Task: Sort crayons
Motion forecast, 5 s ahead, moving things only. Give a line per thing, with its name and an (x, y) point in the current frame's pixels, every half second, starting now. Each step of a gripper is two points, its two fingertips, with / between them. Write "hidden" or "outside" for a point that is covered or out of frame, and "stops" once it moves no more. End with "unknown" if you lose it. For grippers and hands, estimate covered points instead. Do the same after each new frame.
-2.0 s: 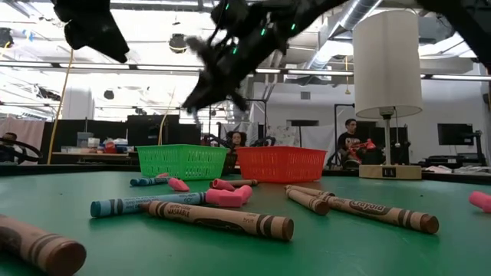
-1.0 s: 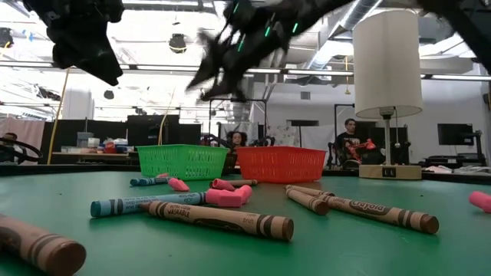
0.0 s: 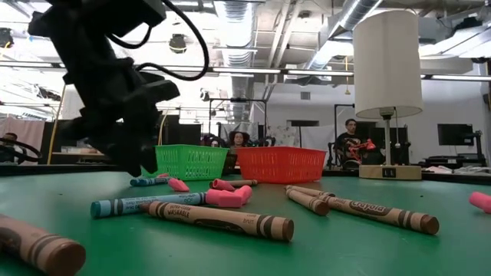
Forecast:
blue crayon: (156, 181) (156, 181) (156, 181) (164, 182) (178, 183) (191, 184) stops
robot's left gripper: (144, 170)/(158, 166) (147, 173)/(161, 170) (140, 184)/(148, 184) (144, 180)/(145, 180) (189, 82)/(189, 82) outside outside outside outside outside outside

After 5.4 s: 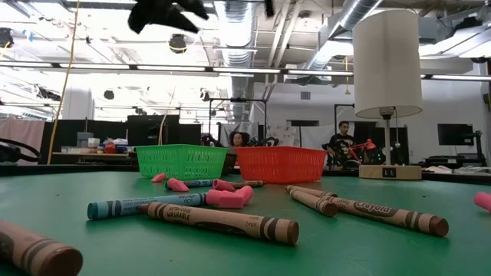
blue crayon: (191, 184) (191, 184) (191, 184) (191, 184) (191, 184) (191, 184) (190, 184) (193, 165) (217, 75) (236, 4) hidden
robot's left gripper: (199, 26)/(208, 14) (151, 20)/(157, 9) (145, 25)/(152, 14) (142, 34)/(147, 23) (175, 93)/(181, 83) (174, 182)/(189, 176) (189, 178)/(201, 174) (190, 180)/(190, 180) (232, 128)/(233, 127) outside outside
robot's right gripper: outside (182, 78)/(182, 78) (174, 122)/(179, 127) (182, 67)/(187, 78) outside outside outside outside outside outside outside

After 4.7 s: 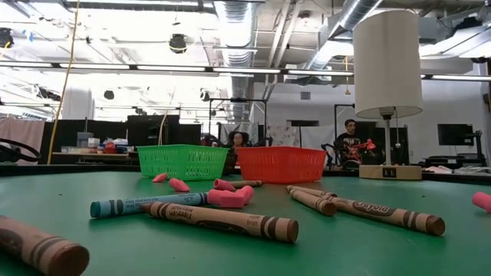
robot's left gripper: outside outside outside outside outside outside outside outside outside (122, 22)/(130, 7) (119, 34)/(128, 19)
robot's right gripper: outside outside outside outside outside outside outside outside (191, 25)/(191, 25) (180, 115)/(180, 115) (185, 133)/(189, 136)

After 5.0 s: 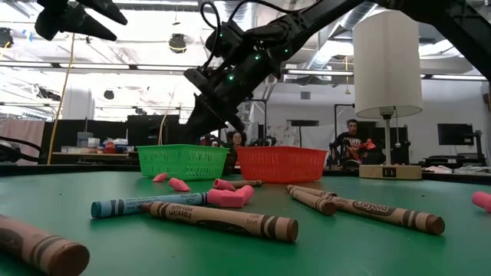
pink eraser cap: (226, 199) (226, 199) (226, 199) (226, 199) (227, 199) (232, 200) (237, 201) stops
robot's left gripper: (119, 34)/(128, 19) (108, 49)/(113, 30) (119, 99)/(127, 78) (162, 119)/(172, 104) (191, 151)/(217, 143) (169, 184)/(195, 189) (170, 197)/(171, 198) (226, 99)/(226, 99) outside outside outside
robot's right gripper: (185, 133)/(189, 136) (204, 54)/(209, 64) outside outside outside outside outside outside outside outside outside

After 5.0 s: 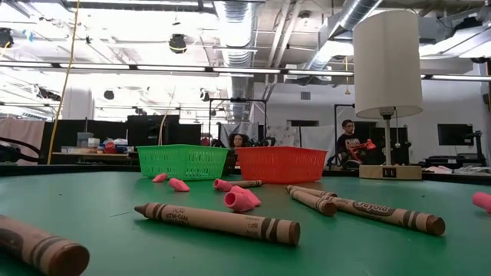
robot's left gripper: outside outside outside outside outside outside outside (154, 5)/outside (146, 14)/(156, 1) (134, 20)/(142, 7) (182, 57)/(195, 44)
robot's right gripper: outside outside outside outside outside outside outside (209, 72)/(209, 72) (187, 130)/(189, 132) (195, 98)/(204, 106) outside

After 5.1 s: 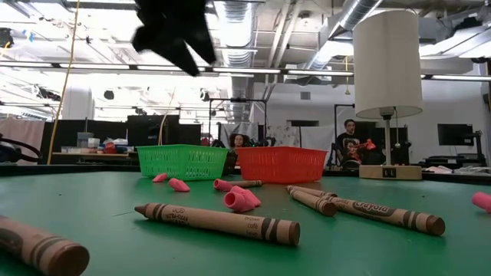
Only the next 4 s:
brown crayon: (239, 183) (239, 183) (239, 183) (239, 183) (239, 183) (250, 185) (271, 143) hidden hidden
robot's left gripper: (199, 69)/(214, 56) (221, 142)/(243, 135) (223, 140)/(245, 135) (229, 158)/(253, 154) (217, 197)/(237, 200) (218, 195)/(219, 195) (265, 141)/(265, 141) outside outside

